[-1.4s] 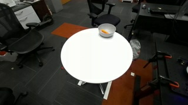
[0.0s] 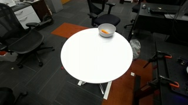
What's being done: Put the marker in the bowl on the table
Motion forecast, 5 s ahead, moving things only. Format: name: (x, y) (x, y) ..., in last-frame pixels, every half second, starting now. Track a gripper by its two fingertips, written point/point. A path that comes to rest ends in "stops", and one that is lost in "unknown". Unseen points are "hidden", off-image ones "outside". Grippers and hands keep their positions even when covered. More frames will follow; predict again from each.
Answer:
orange marker: (105, 32) (105, 32) (105, 32) (105, 32) (105, 32) (105, 32) (105, 32) (106, 32) (107, 31) (108, 31) (111, 24)
gripper: outside/(122, 3) (120, 12)/(113, 16) (114, 21)/(107, 25) (114, 24)/(107, 28) (113, 25)/(106, 29) (111, 27)/(104, 30) (110, 28)/(104, 32) (109, 30)/(104, 33) (107, 31)/(106, 32) (107, 30)/(106, 31) (108, 23)/(107, 24)

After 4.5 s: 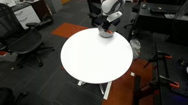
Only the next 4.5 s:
orange marker: (108, 31) (111, 23) (112, 26) (112, 35) (112, 44) (112, 47) (113, 50) (112, 52) stops
gripper: (107, 30)/(106, 31) (109, 22)/(107, 23) (109, 16)/(107, 18) (108, 33)/(106, 34) (108, 41)/(107, 42) (112, 46)/(110, 47) (113, 49)/(111, 50) (115, 49)/(109, 51) (117, 46)/(108, 49) (119, 39)/(110, 43)

